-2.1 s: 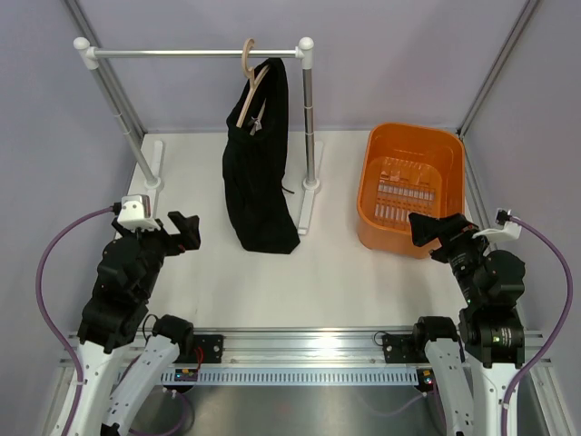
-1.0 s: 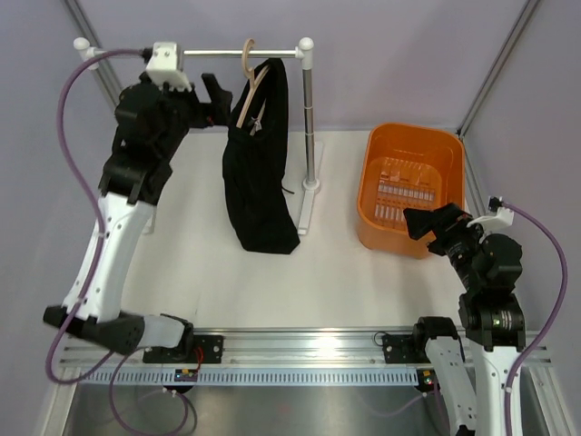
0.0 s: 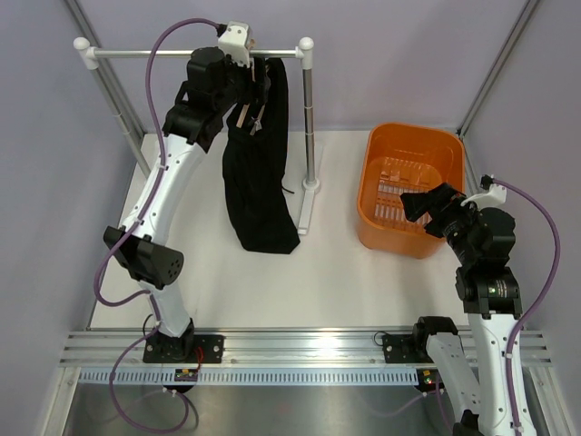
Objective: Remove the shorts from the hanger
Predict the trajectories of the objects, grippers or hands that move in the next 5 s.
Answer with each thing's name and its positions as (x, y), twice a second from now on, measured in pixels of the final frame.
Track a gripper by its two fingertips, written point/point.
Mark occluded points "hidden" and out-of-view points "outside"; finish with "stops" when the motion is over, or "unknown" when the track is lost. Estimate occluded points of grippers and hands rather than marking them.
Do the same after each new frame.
black shorts: (258, 168) (258, 168) (258, 168) (257, 168) (251, 171) (241, 184) (237, 215) (242, 253) stops
beige hanger: (254, 104) (254, 104) (254, 104) (253, 104) (244, 112) (233, 132) (234, 171) (247, 216) (255, 217) (256, 213) (256, 208)
robot's left gripper: (244, 77)/(267, 81) (245, 83)/(267, 88) (250, 86)/(268, 90) (254, 88)/(262, 89) (251, 88)/(252, 89) (235, 108)/(236, 109) (237, 163)/(238, 163) (262, 198)/(263, 199) (267, 206)/(268, 207) (263, 208)/(264, 209) (254, 208)/(255, 208)
robot's right gripper: (403, 194)/(428, 206) (402, 195)/(427, 207) (402, 196)/(426, 208) (401, 197)/(426, 208) (401, 197)/(426, 208) (395, 197)/(419, 208) (352, 200)/(377, 201) (296, 198)/(326, 193) (295, 192)/(317, 189) (310, 179)/(310, 179) (319, 172)/(319, 172)

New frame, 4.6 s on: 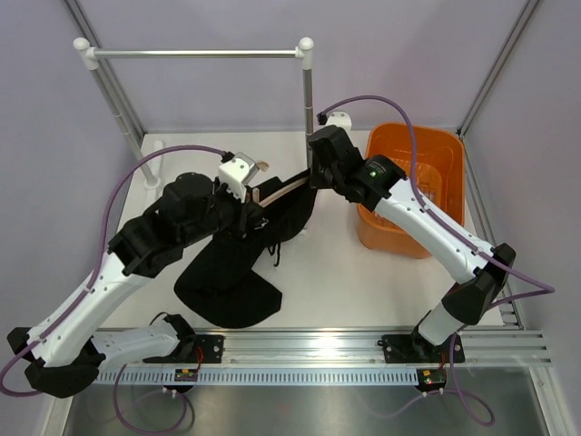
black shorts: (241, 253) (240, 256) (238, 257) (237, 256) (250, 244) (276, 241) (334, 206) (410, 156) (403, 181) (389, 197) (389, 197)
beige hanger: (256, 210) (257, 207) (252, 208) (246, 211) (254, 197) (226, 138) (208, 110) (218, 136) (232, 149) (234, 155) (235, 167)
robot's left gripper: (262, 208)/(262, 209) (253, 206)/(254, 207) (257, 200)/(258, 201) (241, 208)/(242, 209) (250, 192)/(250, 193) (222, 138)/(223, 138) (205, 98)/(206, 99) (214, 134)/(215, 134) (227, 141)/(228, 141) (229, 145)/(231, 145) (232, 155)/(233, 155)
robot's right gripper: (317, 173)/(317, 173) (320, 171)/(320, 171) (332, 163)/(332, 163) (326, 165)/(326, 165) (328, 158)/(328, 158) (318, 181)/(318, 181) (361, 104)/(361, 104) (505, 25)/(505, 25) (465, 102)/(465, 102) (417, 153)/(425, 158) (359, 181)/(383, 186)

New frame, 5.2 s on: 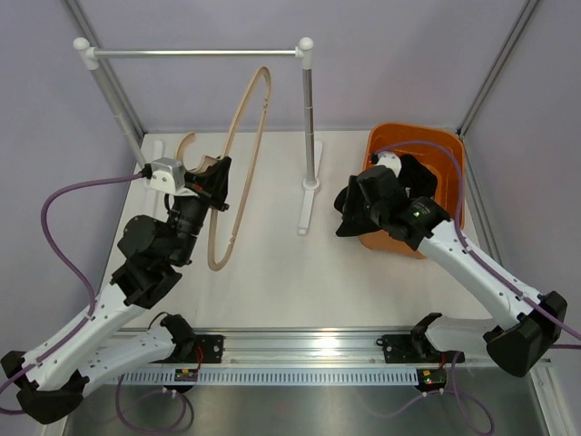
black shorts: (389, 197) (389, 196) (387, 193) (384, 189) (392, 189) (395, 193) (401, 194) stops
beige hanger: (232, 168) (230, 171) (228, 173) (225, 174) (224, 178) (221, 188) (220, 192) (225, 167) (239, 136) (249, 111) (248, 110)
robot's left gripper: (227, 157)/(228, 157) (226, 161)/(227, 161) (222, 161)/(223, 161) (221, 163)/(222, 163) (220, 163)/(221, 164) (216, 168)/(217, 168) (221, 169)/(222, 169) (228, 143)/(229, 143) (245, 107)/(247, 107) (252, 82)/(253, 82) (250, 90)/(252, 90)
robot's right gripper: (345, 208)/(369, 211) (342, 237)/(368, 243) (341, 220)/(349, 223) (341, 201)/(341, 201) (411, 160)/(411, 160) (430, 179)/(430, 179) (431, 185)/(438, 193) (414, 167)/(436, 185) (411, 166)/(434, 182) (411, 167)/(434, 182) (408, 169)/(431, 184)

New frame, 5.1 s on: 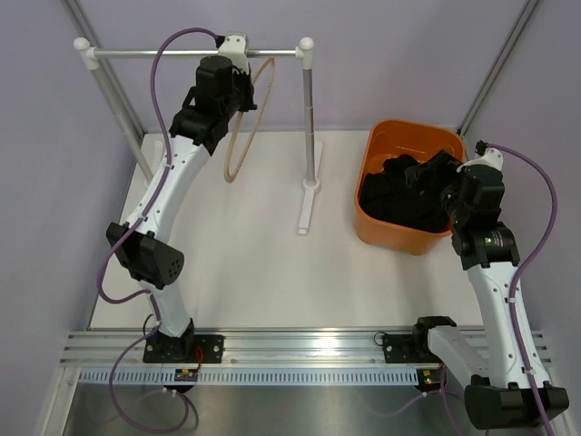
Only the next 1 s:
robot's left gripper: (250, 89)/(253, 89) (238, 92)/(261, 94) (209, 102)/(238, 104)

